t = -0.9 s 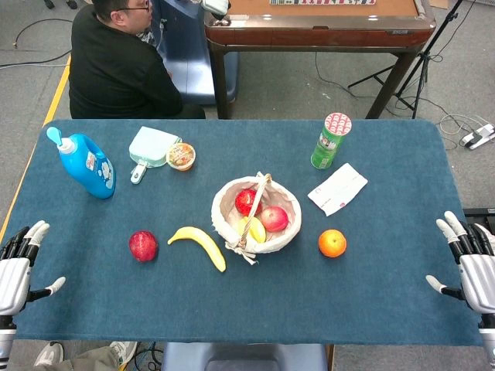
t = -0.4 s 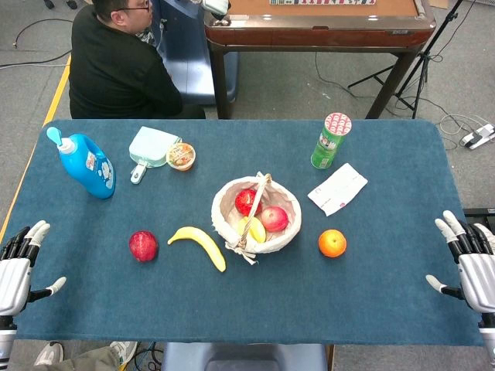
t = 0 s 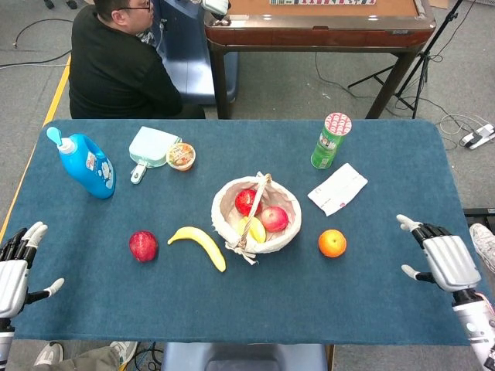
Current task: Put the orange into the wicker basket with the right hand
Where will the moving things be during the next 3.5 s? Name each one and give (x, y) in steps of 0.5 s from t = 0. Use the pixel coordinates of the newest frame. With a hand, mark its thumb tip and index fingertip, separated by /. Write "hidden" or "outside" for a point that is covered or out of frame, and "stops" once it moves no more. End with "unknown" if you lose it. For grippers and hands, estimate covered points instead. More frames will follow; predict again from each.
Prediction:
orange: (332, 243) (332, 243) (332, 243) (331, 242) (321, 222) (295, 217) (272, 221) (270, 232)
right robot hand: (403, 267)/(401, 226) (367, 264)/(353, 220) (350, 264)/(335, 223) (341, 256)/(329, 225) (330, 236)/(318, 205) (308, 230)/(295, 196) (306, 229)/(292, 187) (337, 231)/(328, 190)

